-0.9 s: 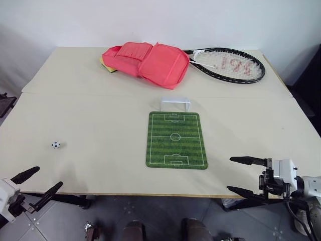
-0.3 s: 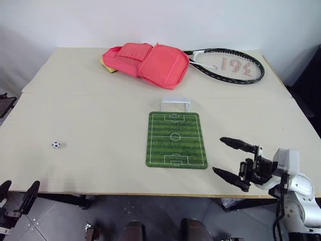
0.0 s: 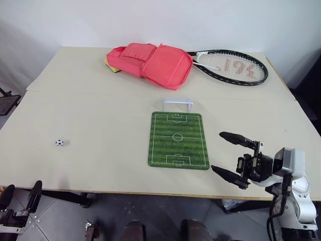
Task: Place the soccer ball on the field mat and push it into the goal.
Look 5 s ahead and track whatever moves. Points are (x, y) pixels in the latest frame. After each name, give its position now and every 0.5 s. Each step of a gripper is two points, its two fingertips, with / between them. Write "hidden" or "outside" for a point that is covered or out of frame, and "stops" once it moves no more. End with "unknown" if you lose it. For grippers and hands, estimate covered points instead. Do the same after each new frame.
small black-and-white soccer ball: (59, 143) hidden (58, 144) (90, 133) (154, 148) (173, 154) (179, 157) (179, 156) (177, 155) (176, 153) (176, 151)
left gripper: (13, 185)/(40, 181) (37, 136)/(62, 135) (51, 141)/(66, 140) (89, 129)/(96, 133) (156, 144)/(158, 152) (175, 150)/(177, 160) (181, 153)/(183, 164) (171, 152)/(173, 167) (151, 150)/(152, 165) (156, 151)/(158, 163) (169, 152)/(171, 159)
right gripper: (219, 134)/(211, 166) (219, 146)/(215, 178) (224, 154)/(220, 184) (232, 154)/(228, 184) (254, 155)/(248, 184) (254, 155)/(248, 185) (248, 155)/(241, 184) (244, 155)/(238, 184) (242, 156)/(237, 185) (244, 160)/(238, 188) (247, 164)/(241, 192)

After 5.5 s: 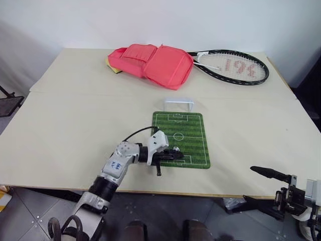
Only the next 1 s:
small black-and-white soccer ball: (176, 150) (174, 128) (172, 105)
left gripper: (182, 153)/(184, 156) (153, 147)/(155, 150) (117, 144)/(119, 147)
right gripper: (250, 168)/(243, 196) (251, 153)/(239, 177) (252, 136)/(234, 154)

